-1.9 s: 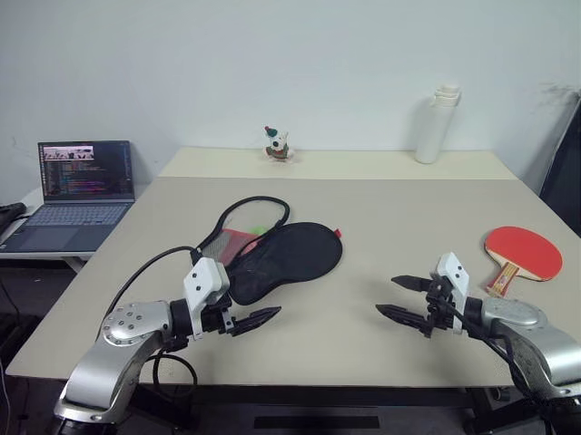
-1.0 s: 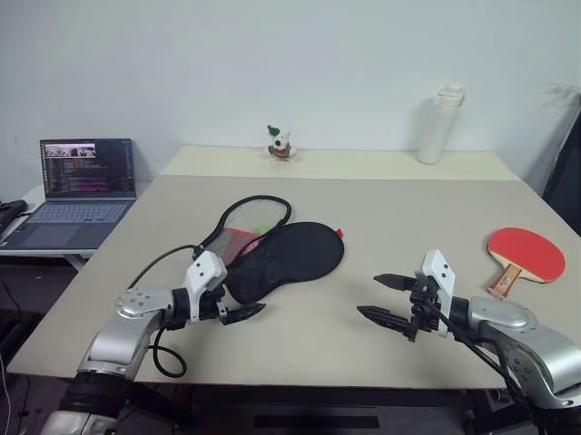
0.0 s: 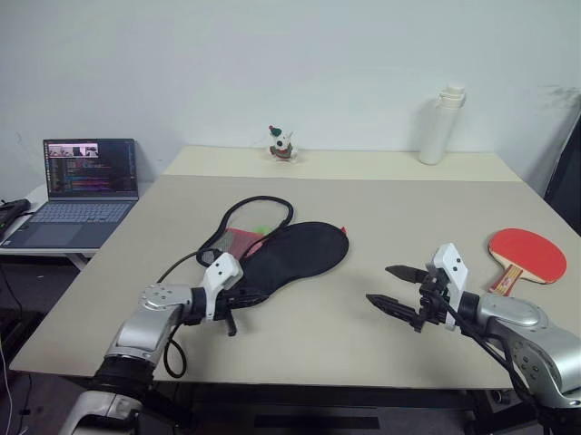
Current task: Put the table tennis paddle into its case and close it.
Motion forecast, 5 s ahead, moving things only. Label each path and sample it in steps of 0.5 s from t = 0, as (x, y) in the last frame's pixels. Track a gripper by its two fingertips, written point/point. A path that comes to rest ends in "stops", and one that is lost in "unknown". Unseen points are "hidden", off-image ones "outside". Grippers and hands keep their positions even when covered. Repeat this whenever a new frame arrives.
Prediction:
red and black paddle case: (272, 247) (317, 242) (326, 244) (327, 244) (324, 243) (325, 243) (339, 251) (351, 260) stops
green ring zipper pull: (263, 234) (288, 232) (299, 230) (301, 230) (297, 229) (296, 230) (301, 232) (307, 235) (311, 235) stops
left gripper: (270, 296)/(267, 292) (335, 283)/(332, 278) (334, 287)/(331, 281) (275, 284)/(265, 268) (265, 279)/(255, 263) (270, 280)/(258, 263) (275, 283)/(264, 265) (280, 283)/(270, 264) (284, 286)/(275, 266) (295, 279)/(287, 256) (314, 277)/(308, 253)
right gripper: (366, 295)/(385, 268) (375, 295)/(395, 269) (378, 291)/(400, 269) (357, 280)/(382, 271) (332, 280)/(350, 271) (342, 271)/(348, 266) (374, 275)/(376, 271) (402, 281)/(404, 277) (415, 277)/(430, 269) (439, 266)/(462, 252) (472, 257)/(496, 246)

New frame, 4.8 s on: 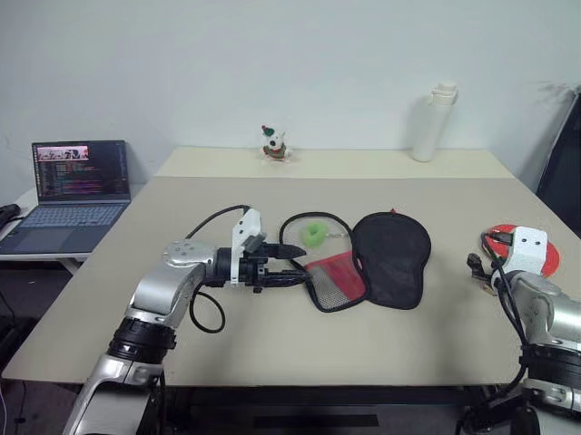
red table tennis paddle: (517, 256) (513, 254) (500, 245) (478, 252) (473, 271) (473, 280) (478, 263) (466, 201) (415, 214) (388, 235) (389, 243)
left gripper: (312, 276)/(307, 253) (316, 278)/(312, 253) (318, 279)/(313, 255) (319, 281)/(315, 257) (321, 282)/(317, 258) (322, 283)/(318, 258) (317, 285)/(312, 260) (303, 289)/(297, 266) stops
right gripper: (469, 255)/(495, 242) (478, 262)/(497, 255) (483, 261)/(495, 258) (479, 276)/(489, 271) (476, 300)/(486, 292) (472, 307)/(482, 299) (479, 287)/(488, 280) (466, 229)/(475, 224) (413, 243)/(422, 238) (385, 263)/(395, 258) (386, 269)/(398, 264)

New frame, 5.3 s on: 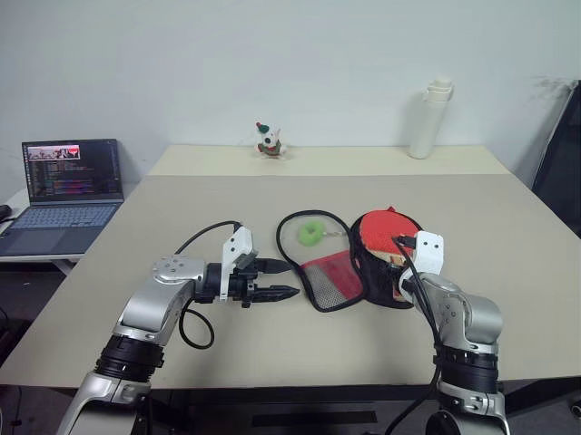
red and black paddle case: (352, 260) (352, 260) (357, 260) (374, 255) (393, 252) (398, 256) (398, 257) (387, 256) (379, 253) (338, 258) (329, 293)
red table tennis paddle: (389, 245) (388, 247) (394, 247) (403, 248) (399, 248) (398, 247) (398, 247) (389, 247) (379, 247) (338, 251) (329, 282)
green ring zipper pull: (310, 234) (310, 234) (314, 234) (323, 229) hidden (321, 233) (321, 233) (313, 235) (308, 236) (288, 238) (274, 252)
left gripper: (300, 291)/(294, 266) (289, 278)/(280, 258) (290, 268)/(287, 261) (325, 242)/(324, 238) (373, 222)/(371, 218) (355, 223)/(354, 220) (317, 234)/(316, 231) (311, 233)/(310, 230) (296, 243)/(294, 240) (277, 295)/(276, 292) (276, 327)/(275, 323)
right gripper: (386, 271)/(401, 266) (365, 257)/(392, 246) (377, 258)/(404, 243) (408, 273)/(434, 256) (431, 276)/(459, 262) (429, 271)/(458, 263) (416, 265)/(444, 263) (399, 266)/(426, 263) (384, 269)/(387, 266) (342, 275)/(345, 271) (336, 310)/(338, 305)

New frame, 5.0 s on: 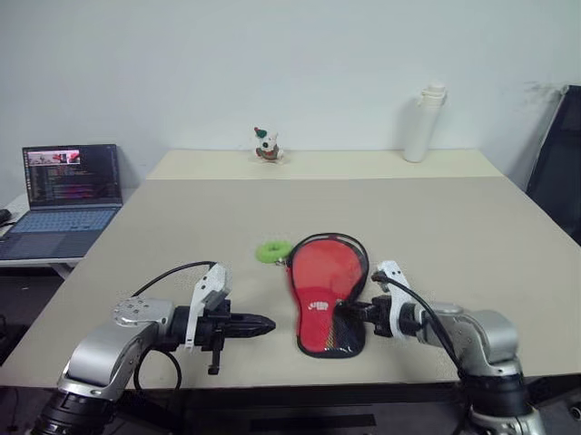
red and black paddle case: (329, 293) (341, 311) (342, 312) (347, 314) (347, 314) (347, 314) (346, 314) (344, 314) (343, 314) (342, 314) (347, 316)
red table tennis paddle: (329, 282) (340, 298) (340, 300) (345, 301) (345, 301) (345, 301) (344, 301) (342, 301) (341, 301) (340, 301) (345, 302)
green ring zipper pull: (274, 252) (281, 257) (283, 259) (289, 258) (289, 258) (290, 258) (291, 258) (291, 258) hidden hidden hidden
left gripper: (276, 327)/(275, 323) (275, 327)/(274, 323) (274, 326)/(273, 321) (272, 303)/(271, 299) (273, 263)/(258, 244) (293, 260)/(273, 244) (297, 263)/(285, 252) (295, 264)/(293, 260) (310, 244)/(309, 240) (333, 223)/(331, 219) (377, 230)/(375, 226)
right gripper: (336, 310)/(338, 305) (353, 328)/(355, 324) (352, 332)/(354, 327) (364, 351)/(382, 324) (347, 291)/(365, 266) (313, 295)/(334, 271) (312, 297)/(332, 275) (312, 297)/(332, 278) (311, 306)/(331, 286) (309, 318)/(329, 295) (312, 322)/(332, 300)

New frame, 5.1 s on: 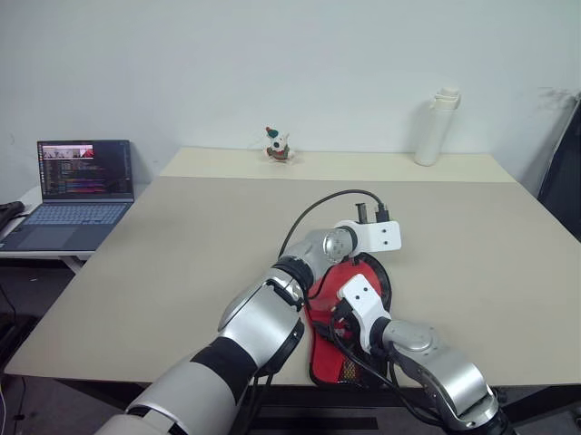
red and black paddle case: (348, 316) (348, 316) (348, 316) (348, 316) (349, 316) (350, 316) (351, 317) (354, 318) (356, 318) stops
red table tennis paddle: (346, 303) (346, 303) (346, 303) (346, 303) (348, 303) (349, 303) (349, 303) (352, 304) (355, 305) stops
green ring zipper pull: hidden (392, 240) (393, 250) (393, 256) (395, 256) (395, 257) (397, 259) (411, 280) (425, 330) (426, 381) (409, 416)
left gripper: (386, 231)/(384, 227) (387, 233)/(377, 225) (379, 231)/(360, 217) (361, 247)/(341, 226) (353, 286)/(341, 257) (352, 302)/(344, 269) (357, 305)/(351, 270) (363, 307)/(357, 272) (366, 308)/(359, 273) stops
right gripper: (312, 323)/(332, 301) (313, 322)/(335, 299) (313, 321)/(337, 297) (326, 306)/(350, 282) (369, 269)/(389, 248) (389, 259)/(400, 246) (395, 263)/(398, 258) (412, 284)/(416, 279) (426, 335)/(430, 330) (425, 393)/(429, 388) (411, 428)/(414, 423)

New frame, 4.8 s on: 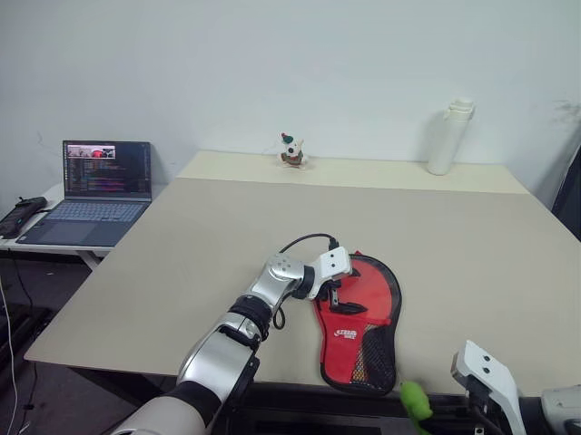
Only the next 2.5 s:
green ring zipper pull: (418, 409) (396, 426) (389, 418) (356, 402) (368, 405) (373, 405)
left gripper: (368, 309)/(361, 275) (369, 310)/(361, 275) (370, 312)/(363, 276) (331, 310)/(325, 275) (305, 292)/(291, 260) (282, 275)/(263, 247)
right gripper: (419, 424)/(423, 419) (398, 433)/(401, 429) (398, 424)/(396, 403) (407, 296)/(419, 281) (413, 280)/(424, 266) (421, 269)/(431, 257)

